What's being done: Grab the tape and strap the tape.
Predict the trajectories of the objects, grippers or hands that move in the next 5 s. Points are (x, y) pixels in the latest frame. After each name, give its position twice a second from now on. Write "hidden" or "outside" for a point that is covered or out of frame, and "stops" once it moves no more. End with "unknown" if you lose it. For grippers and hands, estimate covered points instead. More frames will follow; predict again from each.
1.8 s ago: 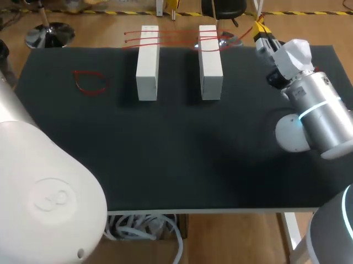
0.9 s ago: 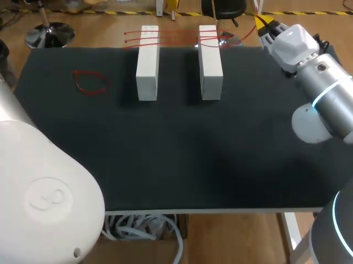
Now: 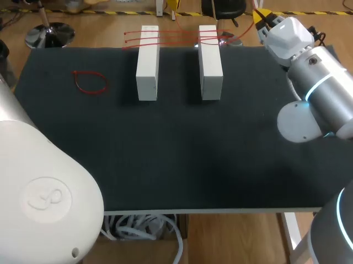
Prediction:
red zip tie: (215, 29) (215, 29) (213, 27) (211, 26) (208, 24) (205, 24) (202, 24) (200, 23) (198, 22) (197, 22) (195, 23)
robot's right gripper: (258, 13) (258, 13) (254, 12) (245, 3) outside outside (220, 7) (216, 5) (204, 3) (200, 5) (195, 4)

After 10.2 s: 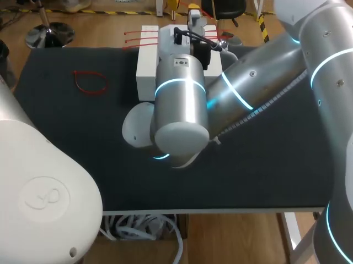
robot's right gripper: (193, 9) (194, 8) (192, 8) (191, 8) (190, 7) (189, 6) (187, 7) (185, 6) stops

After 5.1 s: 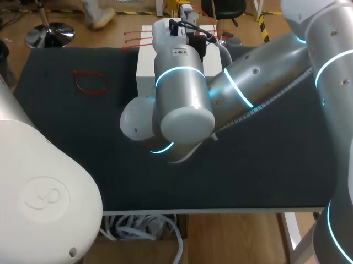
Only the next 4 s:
red zip tie: (190, 25) (191, 26) (191, 27) (191, 28) (192, 28) (192, 28) (192, 28) (156, 32) (128, 42)
robot's left gripper: (176, 4) (176, 4) (176, 4) (176, 4) (176, 4) (176, 4) (176, 4) (139, 6) (115, 16)
robot's right gripper: (183, 5) (185, 7) (186, 7) (184, 14) (213, 20) (226, 20) (228, 18) stops

